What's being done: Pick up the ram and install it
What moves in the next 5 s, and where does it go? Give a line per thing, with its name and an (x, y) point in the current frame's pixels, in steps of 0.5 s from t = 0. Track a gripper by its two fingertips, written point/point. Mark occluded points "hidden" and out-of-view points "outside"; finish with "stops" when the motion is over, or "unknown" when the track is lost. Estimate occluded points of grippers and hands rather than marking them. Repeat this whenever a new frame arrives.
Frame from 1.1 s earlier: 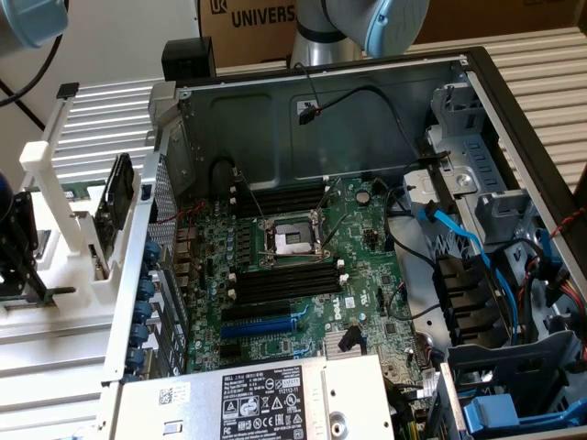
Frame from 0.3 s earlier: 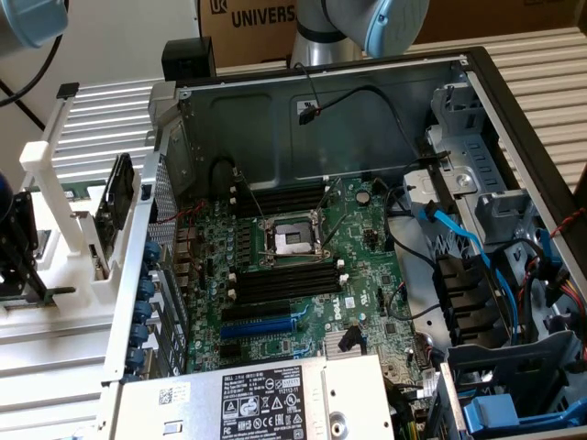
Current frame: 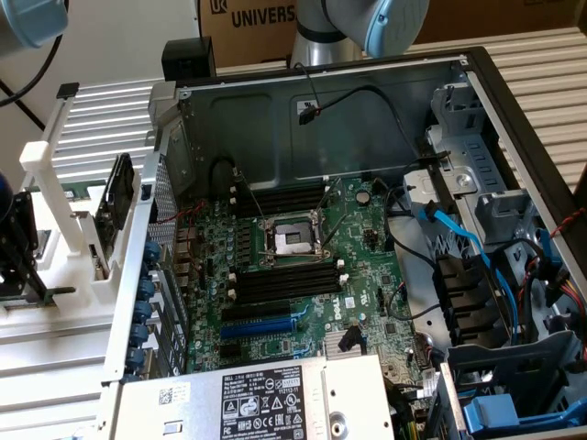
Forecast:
green RAM stick: (25, 297) (25, 297) (22, 293) (18, 285) (8, 271) (2, 259) (0, 247) (0, 234) (0, 220) (0, 204) (0, 188)
black robot gripper: (33, 302)/(43, 293) (34, 300)/(41, 293) (30, 295)/(36, 289) (25, 287)/(29, 281) (14, 273)/(19, 268) (5, 261)/(9, 255) (0, 254)/(4, 248) outside outside outside outside

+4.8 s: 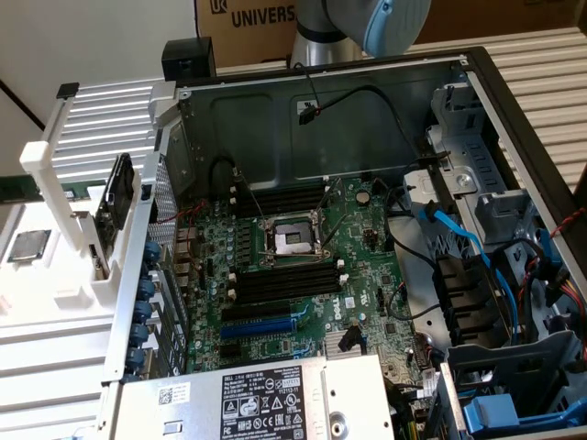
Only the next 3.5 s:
green RAM stick: (0, 193) (0, 180) (0, 168) (0, 157) (17, 144) (37, 136) (58, 131) (78, 125)
black robot gripper: outside outside outside (2, 156)/(6, 150) (23, 144)/(27, 139) (44, 136)/(48, 131) (65, 131)/(69, 125) (86, 125)/(89, 120)

